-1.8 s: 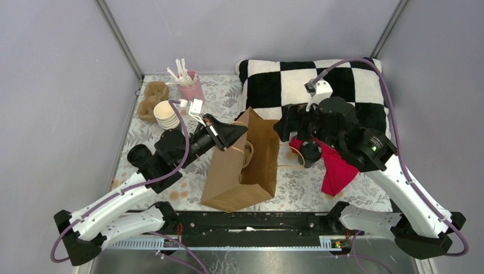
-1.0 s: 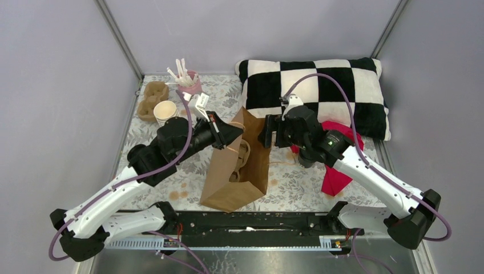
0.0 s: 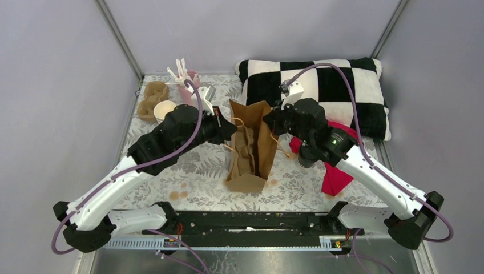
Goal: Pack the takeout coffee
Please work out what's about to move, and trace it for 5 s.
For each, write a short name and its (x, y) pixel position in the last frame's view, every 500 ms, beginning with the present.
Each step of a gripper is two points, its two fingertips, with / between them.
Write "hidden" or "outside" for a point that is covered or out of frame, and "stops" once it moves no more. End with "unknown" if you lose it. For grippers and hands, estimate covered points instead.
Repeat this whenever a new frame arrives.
brown paper bag: (250, 147) (253, 145) (250, 154) (261, 164) (253, 147) (249, 151) (247, 159) (246, 159) (244, 159) (242, 156) (239, 154)
brown cardboard cup carrier: (244, 151) (241, 151) (242, 160) (257, 169) (247, 152) (244, 156) (245, 165) (246, 166) (246, 165) (244, 162) (242, 163)
robot's left gripper: (236, 127)/(236, 127) (222, 115)/(222, 115) (216, 122)/(216, 122) (188, 130)/(206, 123) (199, 112)/(221, 107) (208, 123)/(229, 120) (213, 122)/(228, 122) (214, 123)/(220, 123) (216, 129)/(219, 130) (212, 129)/(212, 129) (209, 129)/(209, 129)
robot's right gripper: (264, 117)/(265, 117) (264, 113)/(264, 113) (263, 119)/(264, 119) (254, 124)/(254, 124) (241, 113)/(241, 113) (236, 120)/(237, 120) (232, 125)/(233, 125) (232, 127)/(232, 127) (232, 128)/(232, 128) (224, 123)/(237, 111) (256, 102)/(281, 88)

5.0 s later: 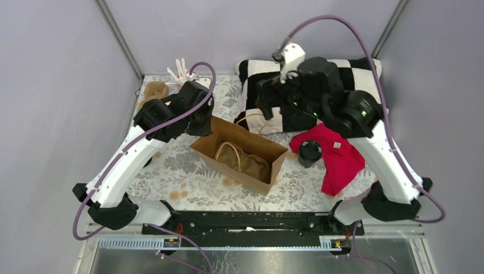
brown paper bag: (239, 154) (228, 156) (216, 158) stops
black lidded coffee cup: (309, 154) (309, 154) (309, 154) (309, 154) (309, 154) (309, 153) (308, 153) (308, 153) (308, 153) (308, 153) (301, 141)
brown cardboard cup carrier: (242, 163) (232, 161) (221, 156) stops
robot's left gripper: (209, 129)/(209, 129) (200, 129)/(200, 129) (194, 122)/(194, 122) (194, 121)/(194, 121) (194, 122)/(194, 122) (194, 122)/(194, 122) (195, 122)/(195, 122) (196, 123)/(196, 123) (197, 123)/(197, 123) (197, 123)/(197, 123) (200, 119)/(200, 119)
robot's right gripper: (258, 102)/(283, 89) (292, 124)/(318, 121) (300, 140)/(324, 139) (301, 141)/(325, 141) (301, 148)/(323, 148) (300, 148)/(321, 149) (299, 150)/(321, 151) (300, 150)/(321, 151) (300, 150)/(321, 151) (301, 150)/(321, 150) (297, 141)/(316, 141)

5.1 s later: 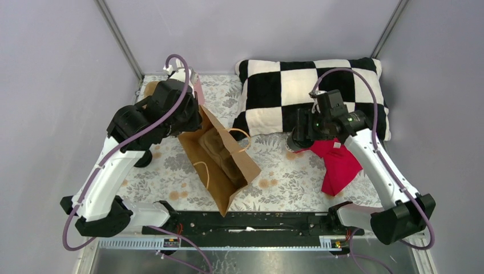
brown paper bag: (219, 159) (218, 159) (221, 160) (219, 165) (219, 160) (229, 149) (236, 153) (239, 158) (239, 167) stops
black lidded coffee cup: (300, 139) (281, 112) (240, 106) (228, 127) (227, 142) (238, 148) hidden hidden hidden hidden hidden
brown cardboard cup carrier: (222, 156) (222, 157) (224, 165) (222, 169) (222, 164) (223, 152) (228, 153) hidden hidden hidden hidden
robot's left gripper: (200, 119)/(200, 119) (200, 122)/(200, 122) (197, 130)/(197, 130) (193, 132)/(193, 132) (190, 130)/(190, 130) (196, 123)/(196, 123) (201, 129)/(201, 129) (203, 142)/(203, 142) (203, 149)/(203, 149) stops
robot's right gripper: (295, 137)/(315, 137) (284, 113)/(301, 110) (255, 99)/(263, 93) (240, 127)/(249, 116) (238, 144)/(248, 129) (242, 151)/(257, 133) (238, 165)/(249, 143) (233, 167)/(241, 144) (232, 181)/(236, 158) (238, 175)/(242, 153) (239, 174)/(241, 153)

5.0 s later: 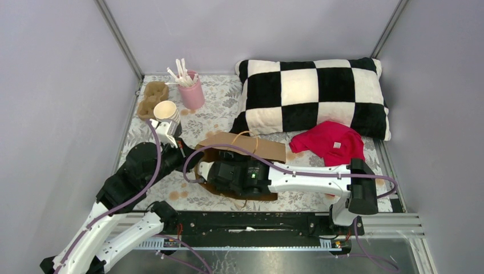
brown paper bag: (240, 166) (237, 166) (236, 165) (235, 163) (235, 162) (233, 161) (231, 161) (233, 163) (236, 166) stops
robot's left gripper: (204, 152)/(204, 152) (199, 152)/(199, 152) (196, 152)/(196, 152) (197, 151)/(197, 151) (198, 151)/(198, 151) (194, 151)/(194, 151) (193, 151)/(193, 151) (199, 151)/(199, 151) stops
robot's right gripper: (239, 173)/(240, 153) (247, 172)/(248, 152) (251, 171)/(251, 152) (249, 170)/(250, 149) (247, 169)/(248, 149) (232, 165)/(234, 145) (233, 165)/(234, 146) (228, 167)/(229, 147) (232, 167)/(233, 147) (237, 170)/(238, 150) (238, 169)/(240, 150)

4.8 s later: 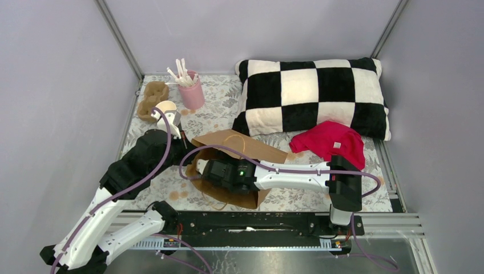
brown paper bag: (236, 167) (237, 167) (234, 170) (237, 165) (239, 159) (237, 158) (232, 157) (226, 155) stops
robot's left gripper: (199, 149)/(199, 149) (202, 149)/(202, 149) (206, 155)/(206, 155) (210, 146)/(212, 146) (185, 132)/(202, 126) (158, 136)/(175, 127) (154, 138)/(171, 129) (149, 141)/(165, 132) (149, 141)/(165, 132) (154, 141)/(170, 132) (161, 140)/(178, 132)
robot's right gripper: (238, 170)/(240, 150) (237, 171)/(238, 151) (236, 180)/(236, 159) (237, 179)/(238, 159) (235, 175)/(238, 155) (233, 175)/(237, 156) (228, 174)/(233, 155) (222, 172)/(228, 154) (220, 171)/(227, 152) (228, 179)/(238, 159) (222, 167)/(235, 147)

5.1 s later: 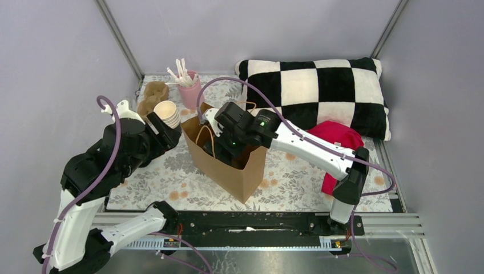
brown paper bag: (225, 154) (227, 159) (233, 167) (231, 163) (220, 154) (216, 153) stops
black lidded coffee cup: hidden hidden (226, 163) (226, 161) (218, 155) stops
robot's left gripper: (164, 141)/(180, 132) (173, 139)/(189, 131) (183, 137)/(198, 129) (201, 142)/(210, 138) (195, 132)/(207, 129) (186, 127)/(199, 123) (175, 102)/(197, 90) (169, 97)/(187, 85) (157, 95)/(170, 85) (157, 93)/(164, 82) (166, 87)/(168, 81)
robot's right gripper: (220, 163)/(234, 144) (216, 143)/(233, 123) (220, 129)/(239, 110) (227, 131)/(246, 113) (229, 130)/(246, 111) (220, 124)/(239, 104) (232, 110)/(256, 91) (226, 126)/(246, 107) (234, 124)/(255, 107) (259, 114)/(283, 98) (261, 113)/(285, 97)

